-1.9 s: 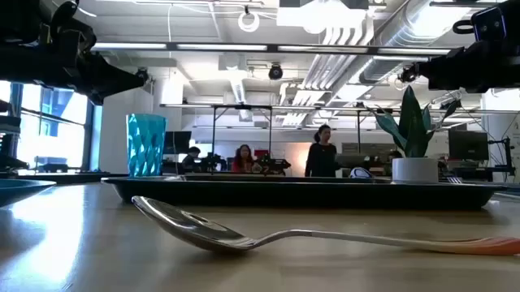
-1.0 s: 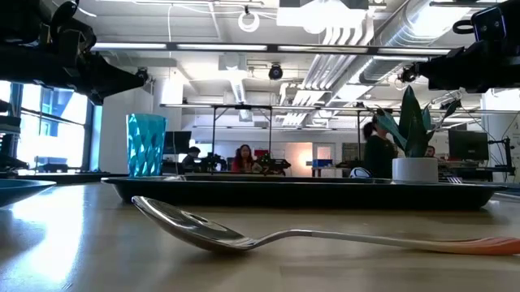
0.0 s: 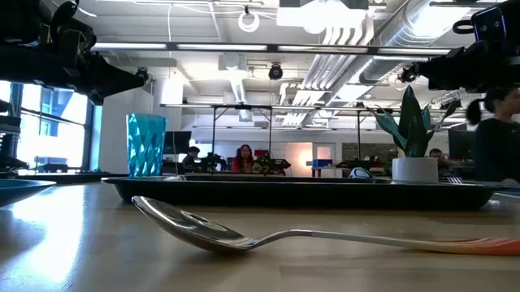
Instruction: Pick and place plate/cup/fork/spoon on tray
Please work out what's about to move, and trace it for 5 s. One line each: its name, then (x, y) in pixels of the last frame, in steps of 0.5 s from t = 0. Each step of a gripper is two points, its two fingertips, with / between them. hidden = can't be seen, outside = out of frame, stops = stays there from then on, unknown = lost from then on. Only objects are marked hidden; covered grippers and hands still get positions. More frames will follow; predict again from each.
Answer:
robot's left gripper: (144, 83)/(144, 83) (144, 83)/(144, 83) (144, 80)/(144, 80) (144, 53)/(144, 53) (152, 76)/(152, 76) (163, 94)/(163, 93) (182, 107)/(184, 101) (178, 123)/(180, 118) (167, 126)/(166, 120) (152, 129)/(151, 119) (95, 146)/(93, 134)
robot's right gripper: (419, 70)/(419, 70) (419, 70)/(419, 70) (419, 70)/(419, 70) (417, 62)/(417, 62) (404, 47)/(404, 47) (396, 75)/(395, 81) (388, 87)/(387, 95) (378, 93)/(380, 100) (368, 92)/(371, 99) (357, 106)/(360, 113) (338, 114)/(343, 118)

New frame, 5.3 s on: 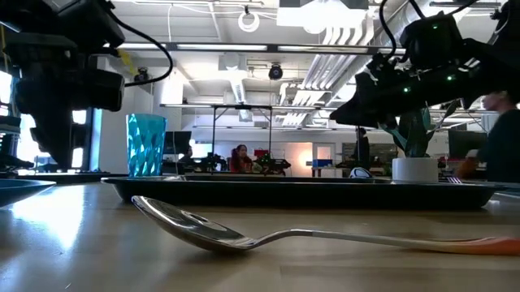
blue plate: (18, 191) (18, 191) (17, 192) (23, 170) (41, 115) (58, 60) (241, 121) (287, 166) (292, 177) stops
robot's left gripper: (67, 164)/(64, 149) (27, 173)/(20, 155) (2, 191)/outside outside outside (21, 90)/(21, 90) (216, 109)/(216, 109) (228, 161)/(229, 160) (228, 157)/(234, 153) (210, 116)/(215, 111) (170, 88)/(176, 88)
robot's right gripper: (328, 117)/(334, 121) (325, 114)/(331, 117) (323, 111)/(328, 115) (322, 109)/(326, 114) (320, 103)/(324, 109) (321, 83)/(325, 90) (339, 54)/(344, 60) (344, 63)/(350, 67) (345, 70)/(352, 74) (349, 83)/(356, 85) (350, 87)/(358, 88)

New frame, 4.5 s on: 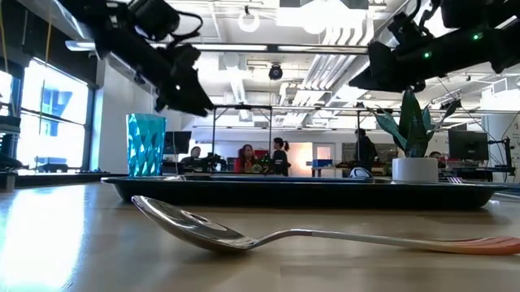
translucent teal cup: (145, 146) (145, 146) (144, 146) (121, 153) (99, 160) (79, 166) (70, 166) (71, 166) (61, 162) (66, 150) (132, 126)
robot's left gripper: (207, 114)/(212, 109) (168, 90)/(174, 90) (136, 115)/(143, 118) (137, 134)/(140, 135) (138, 127)/(140, 127) (149, 123)/(152, 123) (160, 125)/(159, 122) (137, 147)/(135, 138) (108, 159)/(105, 149) (92, 142)/(92, 140) (157, 109)/(157, 108)
robot's right gripper: (349, 83)/(357, 85) (350, 87)/(358, 88) (348, 88)/(355, 90) (350, 95)/(356, 96) (349, 96)/(356, 98) (346, 92)/(352, 94) (340, 83)/(343, 88) (339, 81)/(342, 86) (339, 83)/(342, 88) (340, 85)/(343, 90) (340, 88)/(343, 93)

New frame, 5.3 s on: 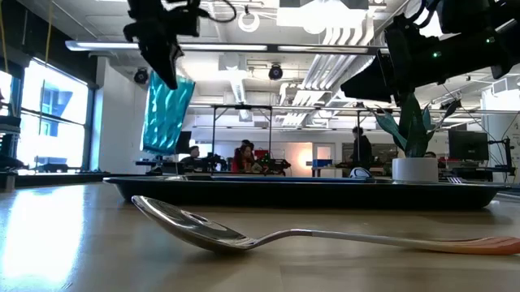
translucent teal cup: (167, 114) (194, 128) (201, 136) (208, 141) (214, 144) (219, 144) stops
robot's left gripper: (174, 89)/(174, 89) (200, 99)/(199, 99) (210, 110)/(210, 109) (217, 121)/(219, 120) (223, 108)/(227, 105) (223, 106)/(227, 103) (219, 81)/(223, 77) (171, 38)/(180, 35) (165, 96)/(175, 91) (167, 134)/(178, 131) (173, 151)/(184, 149)
robot's right gripper: (340, 87)/(343, 93) (340, 84)/(343, 91) (339, 80)/(343, 87) (339, 82)/(344, 88) (340, 85)/(344, 91) (341, 89)/(346, 94) (342, 91)/(347, 96) (351, 98)/(358, 102) (365, 119)/(374, 122) (397, 153)/(403, 154) (449, 172)/(461, 171)

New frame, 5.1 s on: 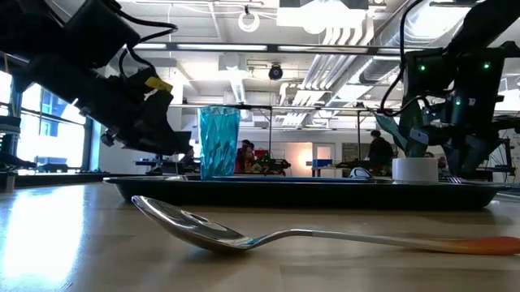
fork with orange handle: (484, 189) (484, 189) (484, 189) (484, 189) (481, 188) (467, 179) (429, 150) (367, 110) (310, 96) (282, 90) (250, 82)
robot's left gripper: (174, 152)/(185, 150) (179, 150)/(188, 148) (180, 152)/(189, 150) (180, 154)/(188, 151) (180, 154)/(188, 151) (182, 151)/(191, 147) (182, 146)/(190, 141) (190, 133)/(198, 128) (204, 103)/(211, 94) (213, 101)/(219, 99) (224, 81)/(236, 83)
robot's right gripper: (454, 173)/(466, 171) (451, 182)/(462, 181) (474, 181)/(488, 180) (510, 203)/outside (497, 201)/(498, 200) (452, 178)/(452, 178) (404, 128)/(404, 128) (350, 86)/(350, 87) (306, 76)/(306, 76) (286, 74)/(286, 74) (253, 59)/(254, 59)

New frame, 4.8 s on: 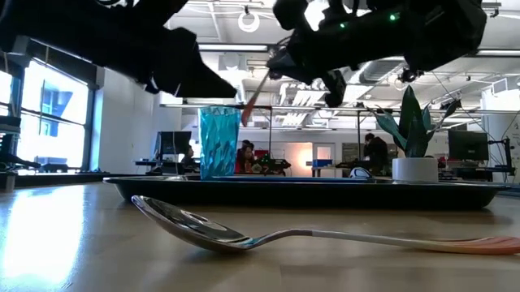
fork with orange handle: (261, 85) (233, 77) (223, 79) (232, 83) hidden hidden hidden hidden hidden hidden (284, 178)
robot's left gripper: (225, 91)/(234, 93) (226, 77)/(237, 76) (224, 75)/(228, 74) (232, 77)/(232, 77) (205, 110)/(205, 110) (199, 89)/(199, 89) (198, 100)/(198, 99) (200, 102)/(200, 102) (203, 106)/(203, 106) stops
robot's right gripper: (267, 65)/(268, 65) (232, 41)/(232, 41) (229, 41)/(229, 41) (237, 41)/(246, 45) (274, 29)/(292, 28) (276, 45)/(287, 42) (270, 147)/(272, 146) (308, 175)/(302, 171) (305, 177)/(299, 174) (302, 182)/(295, 179) (303, 192)/(300, 191)

